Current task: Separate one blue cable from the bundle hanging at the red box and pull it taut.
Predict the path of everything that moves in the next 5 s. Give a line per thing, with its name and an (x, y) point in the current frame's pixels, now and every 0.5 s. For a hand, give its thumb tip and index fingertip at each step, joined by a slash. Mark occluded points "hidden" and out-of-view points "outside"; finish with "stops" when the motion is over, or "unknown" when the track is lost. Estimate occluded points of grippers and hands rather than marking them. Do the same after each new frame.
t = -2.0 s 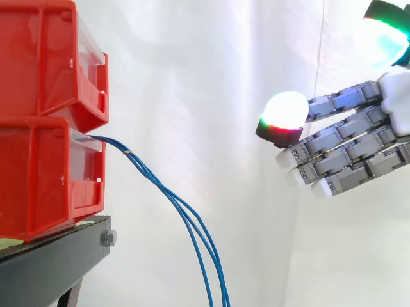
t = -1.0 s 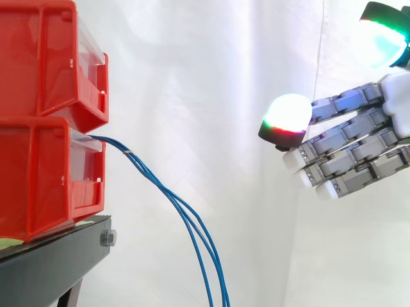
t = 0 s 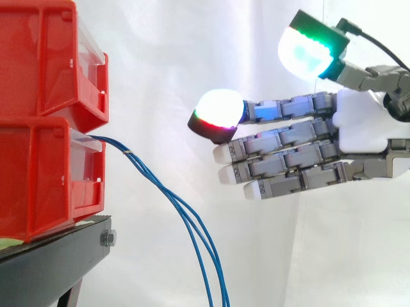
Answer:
blue cable: (179, 206) (179, 206) (176, 206) (172, 205) (175, 203) (174, 206) (175, 206) (180, 204) (184, 202) (187, 201) (199, 192)
blue cable: (183, 202) (183, 202) (180, 202) (177, 201) (181, 199) (181, 204) (183, 204) (186, 202) (190, 200) (191, 198) (203, 190)
blue cable: (177, 207) (177, 207) (175, 207) (173, 205) (177, 203) (178, 206) (179, 206) (183, 204) (188, 203) (189, 201) (199, 192)
five-fingered robot hand: (295, 58)/(215, 107) (258, 124)/(176, 171) (237, 152)/(145, 200) (222, 151)/(127, 204) (203, 149)/(114, 210) (205, 165)/(122, 241) (207, 169)/(137, 239) (206, 155)/(142, 220) (205, 141)/(147, 201) (192, 153)/(147, 198) (190, 149)/(155, 184)

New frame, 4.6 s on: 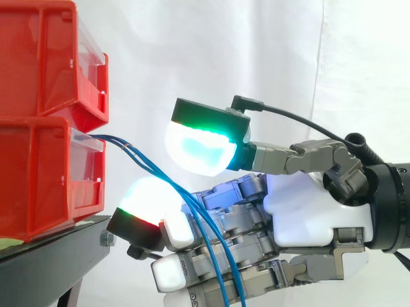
blue cable: (187, 200) (202, 190) (217, 179) (221, 182) (227, 178) (232, 173) (234, 170) (237, 170) (244, 166) (245, 165) (248, 157)
blue cable: (192, 198) (205, 188) (219, 178) (231, 173) (238, 167) (238, 164) (240, 163) (249, 160) (255, 157) (257, 156) (264, 150)
blue cable: (190, 201) (202, 190) (214, 178) (227, 173) (234, 169) (235, 165) (239, 165) (254, 166) (262, 164) (265, 163) (272, 157)
five-fingered robot hand: (190, 156)/(147, 197) (190, 147)/(156, 181) (190, 138)/(165, 164) (211, 145)/(181, 161) (206, 129)/(184, 159) (195, 127)/(185, 153) (198, 125)/(188, 152) (210, 123)/(200, 153) (207, 124)/(205, 149) (211, 126)/(209, 149) (210, 107)/(211, 142)

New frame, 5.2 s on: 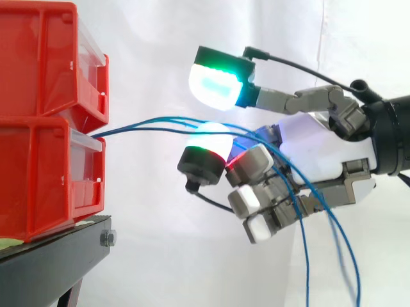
blue cable: (250, 152) (252, 149) (254, 160) (252, 159) (249, 150) (243, 142) (244, 147) (244, 157) (242, 166) (242, 170) (242, 170)
blue cable: (269, 145) (265, 140) (265, 151) (267, 151) (268, 145) (196, 182) (180, 195) (175, 199) (167, 202) (165, 203) (162, 203)
blue cable: (277, 152) (277, 149) (269, 155) (268, 155) (170, 198) (139, 210) stops
five-fingered robot hand: (208, 93)/(211, 136) (213, 104)/(214, 135) (224, 121)/(216, 149) (215, 111)/(211, 144) (215, 109)/(209, 136) (220, 95)/(207, 128) (214, 86)/(197, 133) (210, 89)/(191, 144) (212, 99)/(192, 155) (214, 104)/(195, 164) (215, 106)/(194, 166)

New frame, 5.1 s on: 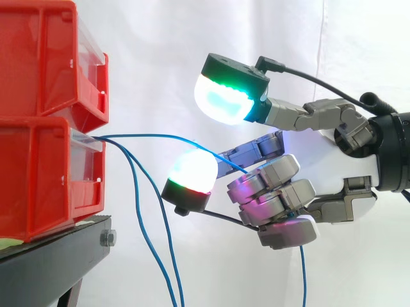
blue cable: (242, 170) (240, 171) (241, 173) (241, 174) (242, 168) (240, 174) (238, 181) (227, 193) (226, 197) (228, 199) (230, 195)
blue cable: (162, 203) (168, 202) (175, 199) (177, 198) stops
five-fingered robot hand: (215, 106)/(193, 166) (215, 106)/(192, 168) (215, 115)/(196, 169) (215, 125)/(197, 169) (213, 128)/(201, 161) (213, 129)/(204, 169) (212, 130)/(204, 177) (211, 137)/(199, 187) (216, 140)/(200, 200) (215, 148)/(199, 210) (214, 150)/(198, 210)

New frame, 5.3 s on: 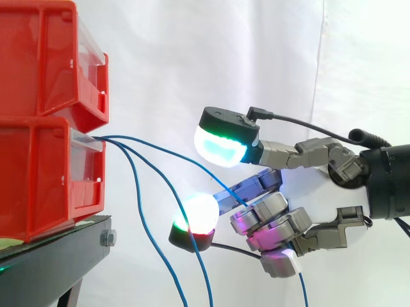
blue cable: (231, 193) (259, 175) (268, 161) stops
five-fingered robot hand: (213, 152)/(197, 210) (242, 139)/(229, 188) (247, 138)/(234, 164) (246, 139)/(237, 164) (245, 140)/(240, 164) (244, 139)/(241, 163) (243, 136)/(242, 162) (249, 136)/(242, 162) (246, 137)/(243, 163) stops

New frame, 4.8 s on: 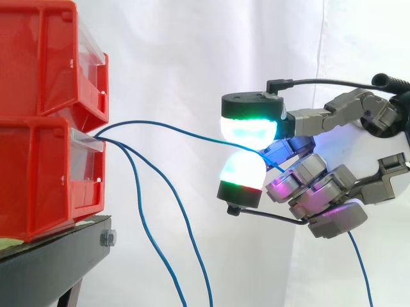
blue cable: (270, 161) (271, 163) (272, 162) (272, 162) (272, 161) (269, 157) (258, 143) (252, 135) stops
five-fingered robot hand: (243, 138)/(244, 164) (247, 129)/(243, 165) (247, 139)/(245, 164) (247, 138)/(246, 163) (246, 137)/(247, 163) (244, 132)/(244, 157) (234, 113)/(234, 137) (229, 102)/(229, 126) stops

